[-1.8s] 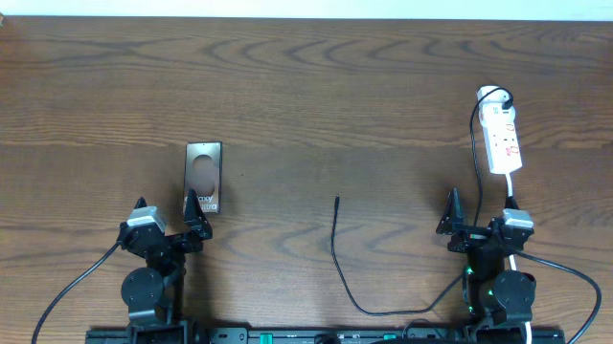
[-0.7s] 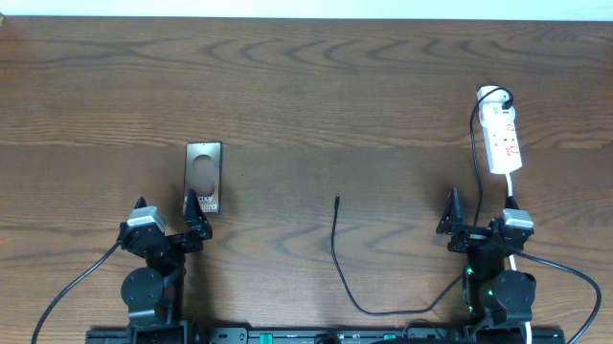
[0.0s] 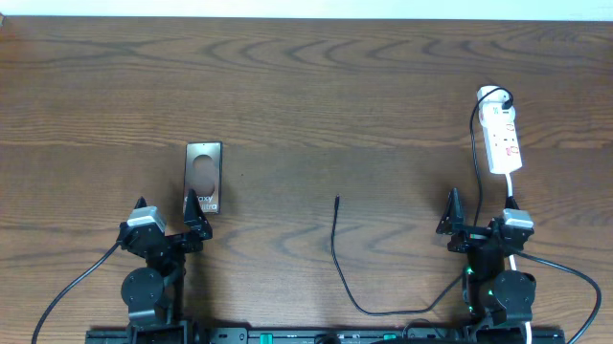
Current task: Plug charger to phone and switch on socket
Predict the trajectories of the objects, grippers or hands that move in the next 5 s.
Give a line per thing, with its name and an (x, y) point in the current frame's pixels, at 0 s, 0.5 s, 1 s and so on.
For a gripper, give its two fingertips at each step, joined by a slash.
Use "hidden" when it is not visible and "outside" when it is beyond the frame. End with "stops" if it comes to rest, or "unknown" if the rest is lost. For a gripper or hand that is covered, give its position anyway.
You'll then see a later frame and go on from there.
robot's left gripper: (149, 200)/(194, 192) (149, 200)/(194, 192) (142, 161)/(191, 155) (150, 114)/(197, 111) (165, 133)/(210, 129) (167, 144)/(212, 141) (175, 172)/(217, 170) (180, 170)/(223, 171) (182, 176)/(223, 177) stops

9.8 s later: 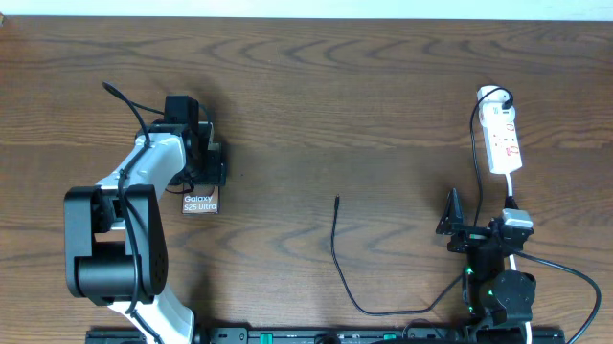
Galaxy smartphone: (202, 178) (202, 178) (202, 178) (202, 178) (202, 178) (201, 178) (206, 173) (221, 162) (253, 153) (273, 149) (262, 144)
robot's left gripper: (190, 178)/(221, 178) (190, 178)/(220, 178) (190, 178)/(220, 178) (190, 178)/(220, 178) (190, 178)/(220, 178) (190, 180)/(220, 180) (183, 166)/(215, 167) (211, 164)/(240, 158) (250, 153)/(269, 138) (268, 158)/(276, 130) (261, 156)/(263, 121)

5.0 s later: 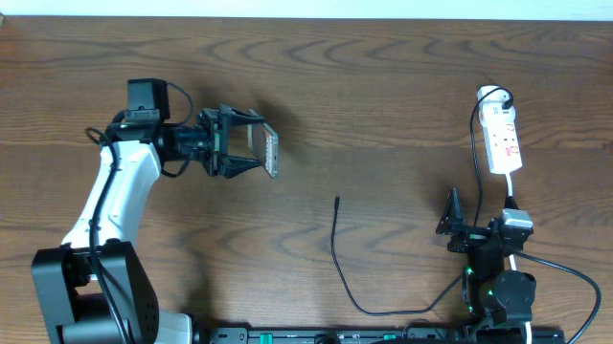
Galaxy smartphone: (262, 144) (261, 143) (262, 144) (259, 144) (253, 144) (248, 145) (239, 152) (249, 159) (262, 165) (270, 168) (273, 169)
robot's left gripper: (261, 156)/(263, 121) (260, 155)/(260, 120) (261, 155)/(260, 119) (257, 154)/(258, 119) (251, 155)/(254, 120) (246, 155)/(249, 122) (231, 164)/(236, 131) (237, 171)/(246, 139) (250, 178)/(259, 146) (257, 180)/(266, 147) (257, 180)/(266, 147)
robot's right gripper: (454, 191)/(505, 198) (454, 191)/(505, 198) (454, 191)/(505, 198) (451, 190)/(502, 194) (435, 188)/(482, 182) (386, 126)/(415, 109) (347, 117)/(354, 129) (294, 162)/(308, 167) (283, 175)/(299, 169) (272, 176)/(292, 174) (270, 178)/(287, 178)

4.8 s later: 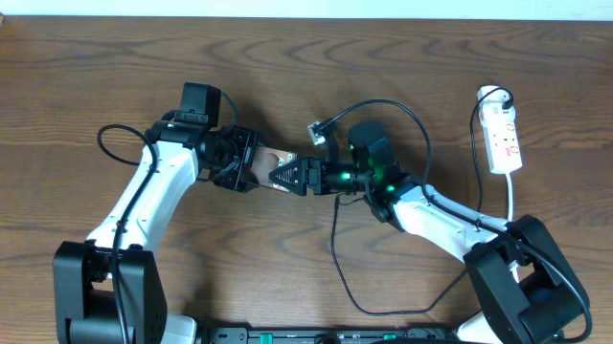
Galaxy smartphone: (271, 168) (276, 170) (278, 172) (283, 174) (284, 175) (284, 175) (284, 175) (284, 175) (285, 175) (299, 161) (323, 130)
robot's left gripper: (257, 180)/(266, 147) (262, 181)/(272, 149) (266, 183)/(275, 151) (270, 185)/(281, 153) (272, 186)/(283, 154) (272, 186)/(283, 154) (272, 186)/(283, 154) (272, 186)/(283, 154) (271, 190)/(285, 149) (271, 188)/(282, 146) (257, 148)/(270, 109)
robot's right gripper: (271, 176)/(288, 177) (271, 177)/(291, 180) (275, 174)/(291, 177) (278, 174)/(289, 176) (279, 174)/(287, 176) (281, 174)/(286, 175) (283, 174)/(285, 174) (284, 174)/(285, 174) (285, 174)/(285, 174) (304, 159)/(305, 160) (337, 135)/(338, 136)

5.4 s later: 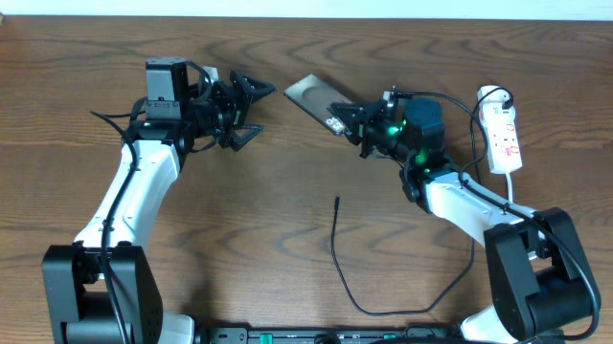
Galaxy smartphone: (321, 104) (283, 107) (268, 114) (268, 113) (268, 113) (267, 113) (268, 112) (265, 110) (251, 107) (215, 105) (193, 103)
robot's left gripper: (261, 123)/(273, 88) (258, 109)/(268, 74) (252, 105)/(263, 74) (254, 99)/(261, 80) (255, 96)/(260, 84) (256, 95)/(259, 85) (261, 92)/(262, 90) (262, 92)/(262, 90) (239, 87)/(239, 86) (181, 61)/(181, 60) (196, 75)/(196, 75)
robot's right gripper: (331, 108)/(331, 109) (292, 112)/(291, 113) (274, 121)/(274, 121) (276, 119)/(276, 120) (274, 120)/(274, 120) (273, 120)/(273, 121) (275, 117)/(275, 118) (276, 114)/(273, 123) (279, 98)/(271, 136) (335, 87)/(343, 108) (339, 134)/(351, 144)

